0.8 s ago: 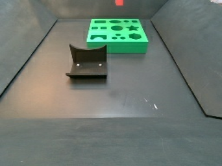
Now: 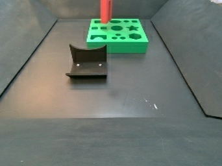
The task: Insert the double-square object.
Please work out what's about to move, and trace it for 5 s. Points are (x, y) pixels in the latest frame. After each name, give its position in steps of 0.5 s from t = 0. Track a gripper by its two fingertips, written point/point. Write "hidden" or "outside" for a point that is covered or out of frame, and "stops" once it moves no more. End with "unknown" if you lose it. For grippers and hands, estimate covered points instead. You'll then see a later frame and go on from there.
red double-square peg: (106, 5) (100, 6) (95, 7) (95, 9) (96, 9) (97, 9) (98, 10) (101, 13) (103, 16) (102, 19) (98, 21)
green shape-hole board: (117, 36) (117, 36) (117, 36) (117, 36) (117, 36) (117, 36) (117, 36) (119, 36) (122, 37) (122, 37) (118, 37)
robot gripper: outside outside outside outside outside (103, 0)/(102, 0) (103, 1)/(103, 0) (106, 4)/(105, 2) (108, 9)/(107, 7) (107, 14)/(106, 11) (103, 16)/(102, 13)

